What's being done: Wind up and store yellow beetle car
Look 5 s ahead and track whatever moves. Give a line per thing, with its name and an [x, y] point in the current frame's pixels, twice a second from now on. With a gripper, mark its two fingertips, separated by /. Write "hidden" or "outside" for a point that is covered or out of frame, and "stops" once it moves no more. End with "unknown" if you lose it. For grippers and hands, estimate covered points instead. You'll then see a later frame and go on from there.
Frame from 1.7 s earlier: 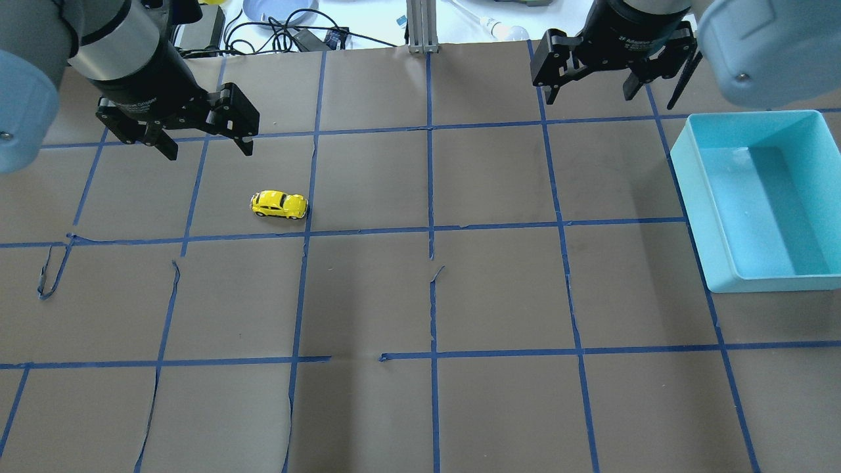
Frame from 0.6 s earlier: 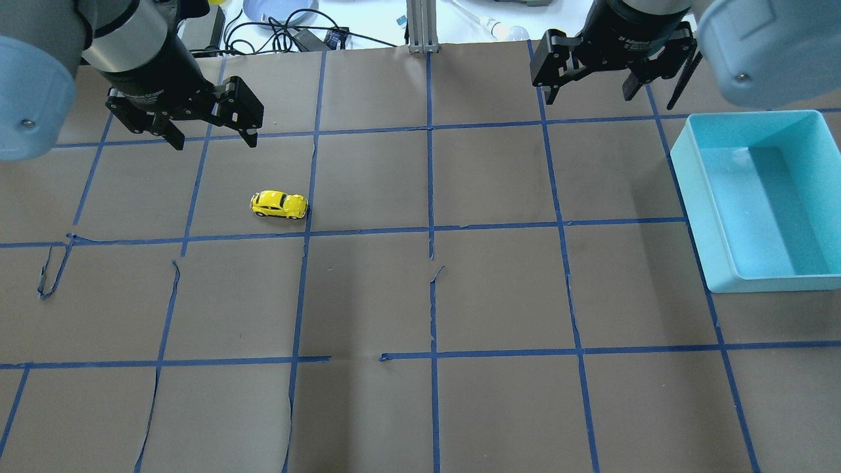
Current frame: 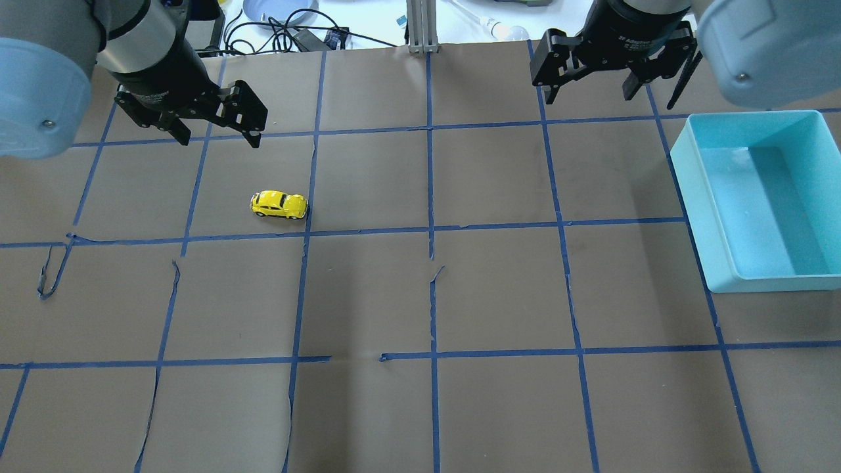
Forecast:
robot's left gripper: [191, 140]/[255, 141] [193, 137]/[256, 143] [194, 137]/[257, 142] [196, 137]/[257, 146] [200, 136]/[256, 152] [226, 141]/[265, 171] [238, 146]/[253, 186] [257, 157]/[255, 196] [271, 169]/[262, 207] [278, 173]/[268, 210] [279, 178]/[270, 214]

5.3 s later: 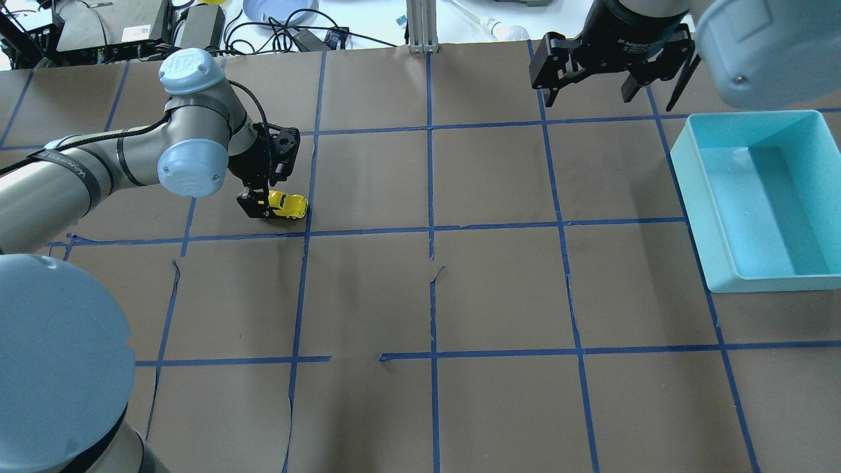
yellow beetle toy car: [280, 205] [280, 205] [272, 206] [263, 207] [252, 208] [226, 211] [202, 214] [212, 218] [286, 223] [438, 234] [600, 246]
robot's left gripper: [281, 183]/[272, 218] [282, 189]/[275, 219] [279, 197]/[275, 214] [266, 197]/[262, 215] [249, 201]/[245, 218] [224, 203]/[219, 220] [200, 207]/[195, 224] [193, 203]/[187, 227] [191, 191]/[183, 222] [203, 178]/[200, 210] [221, 169]/[229, 201]

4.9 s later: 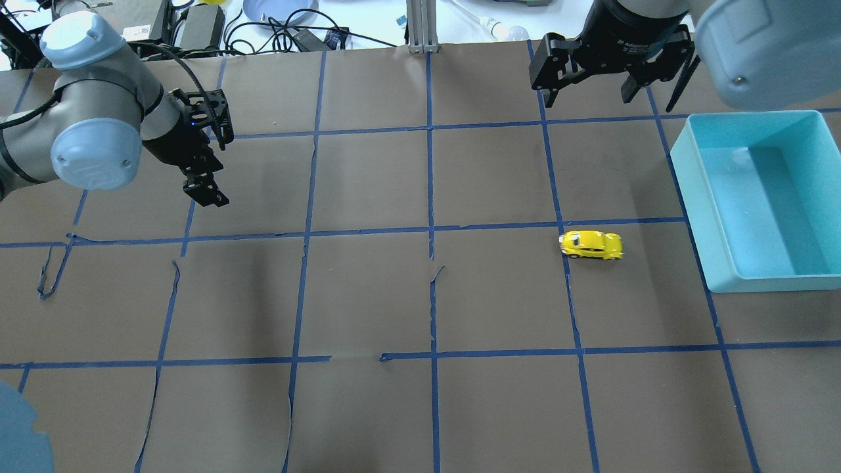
yellow beetle toy car: [591, 246] [640, 249] [660, 251] stops
robot's left gripper: [217, 171]/[223, 203] [238, 157]/[259, 186] [247, 148]/[281, 170] [234, 148]/[286, 158] [197, 151]/[263, 147] [169, 153]/[238, 146] [166, 147]/[235, 139] stops
robot's right gripper: [549, 100]/[621, 97] [549, 100]/[621, 97] [549, 100]/[621, 97] [551, 102]/[623, 98] [560, 111]/[631, 103] [598, 123]/[658, 95] [626, 151]/[663, 108] [672, 194]/[681, 147] [686, 233]/[674, 186] [683, 267]/[667, 221] [684, 279]/[669, 233]

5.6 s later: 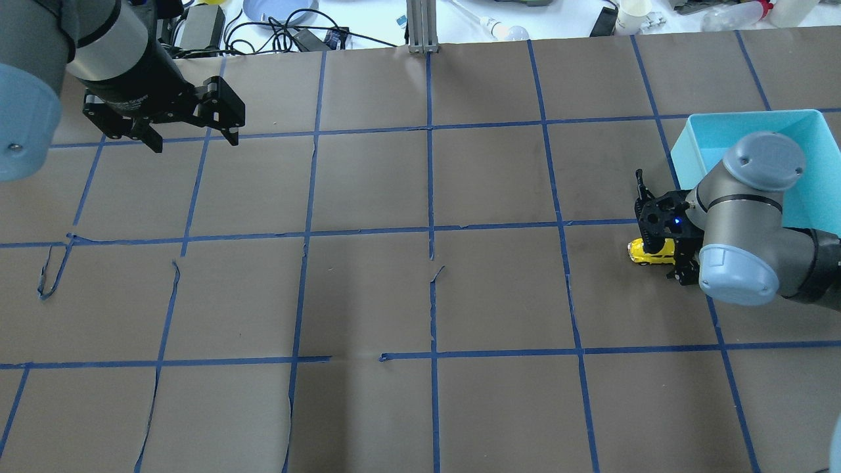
yellow beetle toy car: [660, 251] [660, 252] [660, 245] [659, 221] [681, 192] [718, 160] [754, 134] [789, 164] [775, 211] [774, 219] [773, 220]
robot's right gripper: [670, 273]/[658, 229] [665, 270]/[656, 238] [663, 261]/[657, 239] [658, 237]/[653, 215] [675, 206]/[669, 183] [697, 174]/[690, 150] [766, 149]/[759, 125] [798, 186]/[790, 163] [781, 225]/[773, 203] [778, 231]/[771, 209] [778, 232]/[770, 210]

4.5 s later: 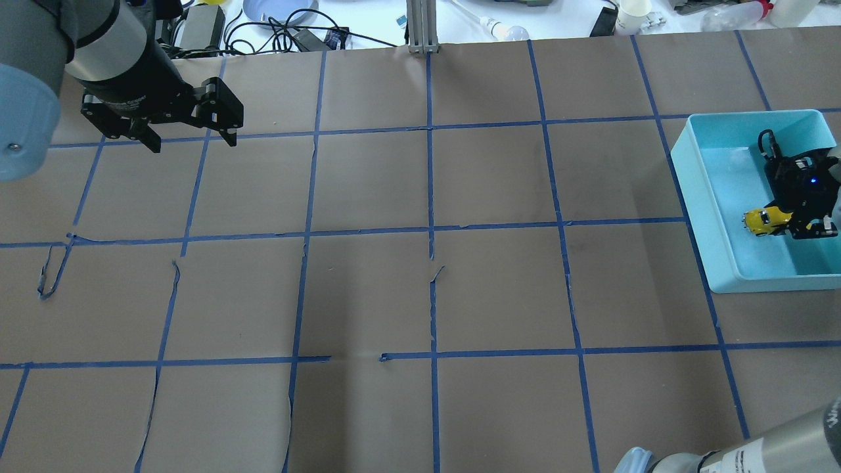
yellow beetle toy car: [774, 219] [773, 220] [770, 225] [766, 226] [758, 227] stops
robot's right gripper: [778, 231]/[771, 209] [778, 232]/[770, 210] [774, 235]/[766, 214] [771, 238]/[762, 214] [795, 233]/[779, 187] [817, 191]/[809, 142] [772, 156]/[774, 105] [704, 131]/[727, 83] [629, 112]/[682, 80] [614, 95]/[687, 81] [613, 94]/[686, 81]

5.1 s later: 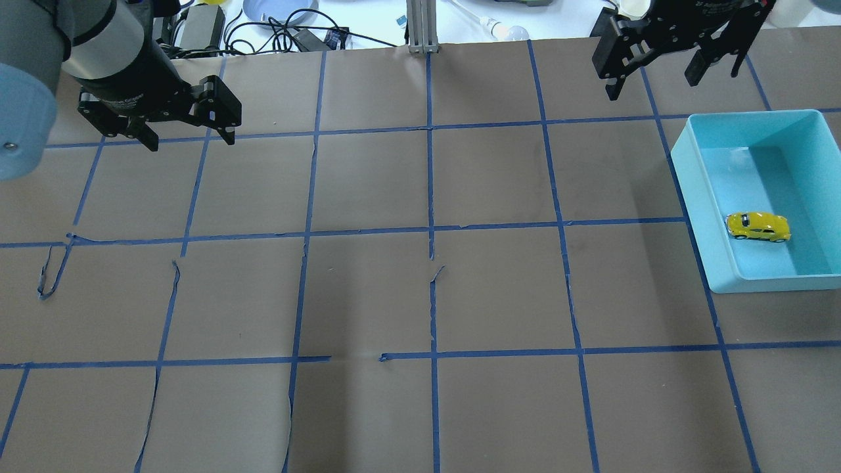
robot's right gripper: [613, 94]/[686, 81] [612, 93]/[685, 80] [609, 91]/[683, 80] [595, 72]/[668, 68] stops

